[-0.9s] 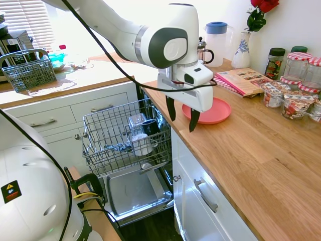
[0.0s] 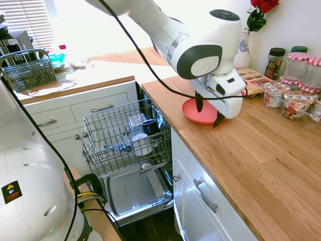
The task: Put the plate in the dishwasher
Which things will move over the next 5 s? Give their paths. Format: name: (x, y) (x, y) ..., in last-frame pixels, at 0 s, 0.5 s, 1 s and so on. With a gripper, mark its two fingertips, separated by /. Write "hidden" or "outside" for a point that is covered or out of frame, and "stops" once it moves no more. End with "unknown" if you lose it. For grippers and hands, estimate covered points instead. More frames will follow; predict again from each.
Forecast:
pink plate: (206, 110) (206, 110) (205, 110) (203, 109) (200, 107) (193, 96) (164, 76) (117, 90) (104, 111) (99, 127) (96, 135)
robot gripper: (199, 112)/(214, 127) (203, 113)/(215, 126) (206, 114)/(216, 126) (209, 117)/(214, 124) (211, 117)/(213, 122) (207, 100)/(209, 104) (179, 71)/(180, 72) (126, 78)/(128, 78) (104, 96)/(106, 95) (98, 112)/(101, 111) (93, 122)/(96, 120)

